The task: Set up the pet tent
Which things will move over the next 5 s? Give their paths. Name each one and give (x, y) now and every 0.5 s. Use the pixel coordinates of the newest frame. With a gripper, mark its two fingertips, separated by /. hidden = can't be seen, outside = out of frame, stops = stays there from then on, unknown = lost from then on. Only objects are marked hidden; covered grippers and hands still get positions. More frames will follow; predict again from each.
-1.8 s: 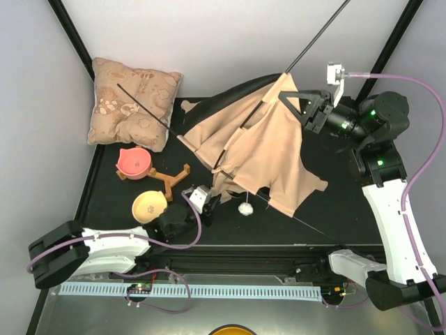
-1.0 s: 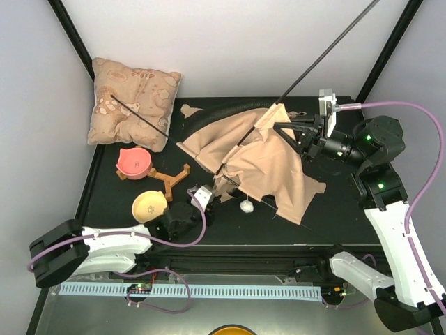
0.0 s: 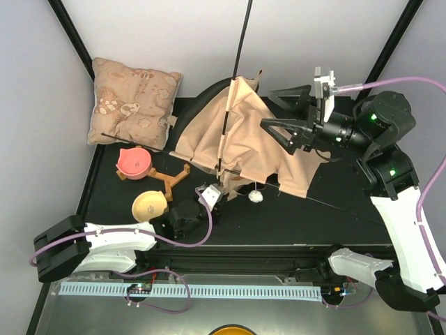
tan fabric pet tent: (241, 138) (246, 140) (247, 143) (257, 143) (259, 148) (258, 156) (258, 160) (258, 160) (258, 161) (258, 164) (259, 167)
left gripper: (220, 187)/(225, 193) (224, 190)/(230, 195) (226, 190)/(231, 195) (216, 192)/(225, 203) (214, 179)/(225, 192) (215, 161)/(226, 176) (207, 132)/(217, 145) (221, 126)/(224, 135) (219, 127)/(220, 131) (220, 142)/(220, 146) (221, 157)/(221, 162)
right gripper: (261, 123)/(268, 94) (229, 92)/(250, 67) (232, 94)/(241, 88) (230, 115)/(238, 108) (227, 142)/(233, 136) (224, 171)/(228, 166) (219, 183)/(222, 180) (218, 185)/(221, 181) (218, 188)/(221, 185) (232, 186)/(239, 178) (245, 184)/(257, 171)

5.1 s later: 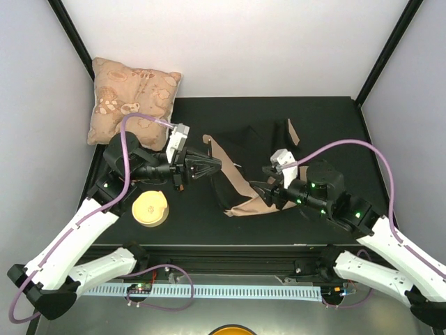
tan fabric pet tent: (259, 167) (259, 168) (259, 168) (260, 169) (259, 171) (259, 172) (258, 172) (253, 165) (252, 160) (253, 157) (252, 155)
left gripper: (221, 162)/(221, 166) (221, 162)/(221, 166) (221, 163)/(221, 167) (221, 164)/(221, 168) (222, 166)/(222, 170) (223, 167)/(223, 171) (224, 169)/(223, 174) (229, 178)/(228, 182) (236, 181)/(236, 185) (238, 185)/(237, 189) (239, 187)/(238, 192)
right gripper: (249, 183)/(263, 169) (253, 189)/(265, 174) (252, 192)/(261, 177) (244, 184)/(248, 175) (246, 178)/(248, 176) (244, 177)/(246, 174) (240, 174)/(243, 170) (231, 163)/(233, 158) (232, 160)/(234, 156) (235, 162)/(237, 157) (235, 162)/(237, 157)

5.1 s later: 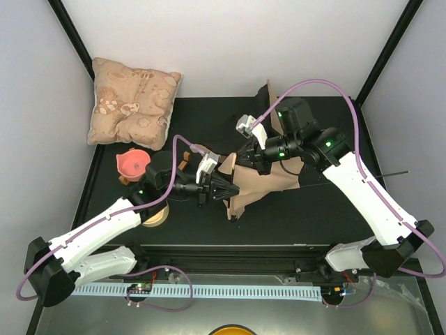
tan fabric pet tent: (252, 155) (251, 155) (251, 155) (251, 155) (251, 156) (252, 156) (252, 157) (252, 160) (251, 161) (238, 157) (224, 149)
left gripper: (239, 188)/(238, 192) (239, 188)/(238, 193) (240, 189)/(240, 193) (241, 190)/(240, 194) (241, 192)/(240, 196) (240, 192)/(239, 197) (240, 195)/(239, 199) (239, 199)/(239, 203) (232, 192)/(231, 196) (196, 172)/(195, 177) (167, 163)/(167, 167)
right gripper: (235, 162)/(237, 157) (237, 162)/(238, 157) (238, 163)/(239, 158) (238, 164)/(240, 159) (238, 165)/(240, 160) (238, 165)/(240, 160) (239, 169)/(241, 164) (237, 180)/(238, 175) (237, 182)/(239, 169) (253, 176)/(261, 158) (257, 187)/(267, 169)

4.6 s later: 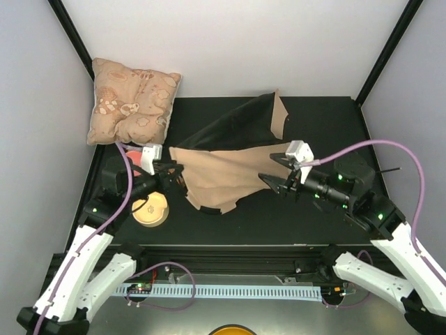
tan fabric pet tent: (233, 155) (220, 146) (213, 140) (211, 139) (211, 139) (211, 139) (205, 143) (204, 145) (204, 148) (202, 151) (202, 155)
left gripper: (183, 165)/(182, 170) (161, 161)/(161, 166) (147, 159)/(148, 163) (144, 157)/(145, 162) (145, 157)/(146, 161) (145, 156)/(146, 161) (119, 136)/(126, 151) (140, 105)/(158, 120) (211, 118)/(222, 129) (253, 137)/(257, 143) (256, 139)/(258, 143)
right gripper: (259, 174)/(270, 156) (256, 192)/(266, 174) (266, 184)/(278, 172) (278, 166)/(290, 157) (286, 153)/(293, 145) (294, 143)/(297, 140) (292, 140)/(295, 137) (290, 142)/(292, 138) (289, 147)/(291, 144) (288, 150)/(290, 148) (285, 150)/(287, 147)

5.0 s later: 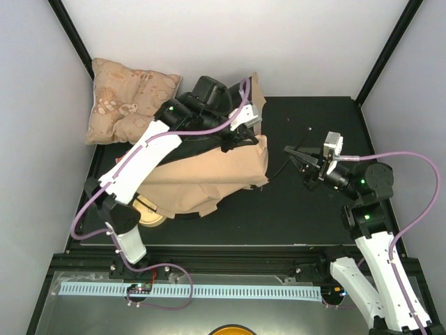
tan fabric pet tent: (201, 156) (203, 164) (205, 165) (206, 164) (203, 166) (198, 172) stops
left gripper: (256, 139)/(258, 143) (259, 139)/(259, 142) (258, 143)/(258, 146) (256, 145)/(255, 149) (254, 146)/(254, 150) (255, 149)/(254, 152) (255, 154)/(254, 157) (256, 154)/(255, 157) (255, 157)/(254, 160) (253, 161)/(253, 164) (246, 148)/(247, 170)
right gripper: (284, 150)/(286, 147) (268, 168)/(269, 164) (267, 177)/(270, 169) (281, 180)/(288, 164) (283, 174)/(286, 166) (269, 175)/(270, 171) (259, 181)/(261, 177) (256, 186)/(257, 182) (254, 184)/(254, 180) (253, 180)/(253, 176) (253, 173)/(254, 169)

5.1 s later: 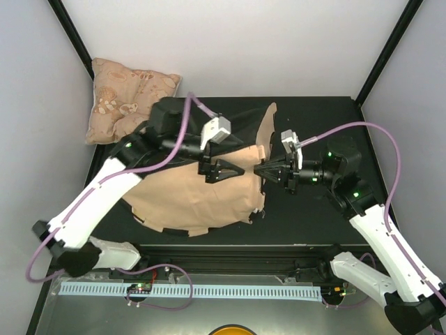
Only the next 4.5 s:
tan fabric pet tent: (199, 174) (212, 156) (245, 111) (310, 114) (329, 142) (328, 139) (325, 126) (321, 123) (298, 94) (251, 85)
left gripper: (243, 142)/(245, 172) (182, 144)/(194, 182) (212, 169)/(219, 196) (225, 166)/(229, 190) (234, 161)/(239, 176) (244, 156)/(247, 166) (252, 148)/(255, 153) (251, 140)/(253, 145) (238, 137)/(239, 141) (222, 142)/(224, 146)
right gripper: (254, 171)/(254, 167) (272, 133)/(274, 129) (310, 88)/(315, 84) (341, 64)/(347, 61) (350, 61)/(357, 59) (347, 54)/(354, 52) (342, 33)/(349, 29) (337, 35)/(344, 31) (315, 63)/(321, 59) (290, 119)/(297, 109)

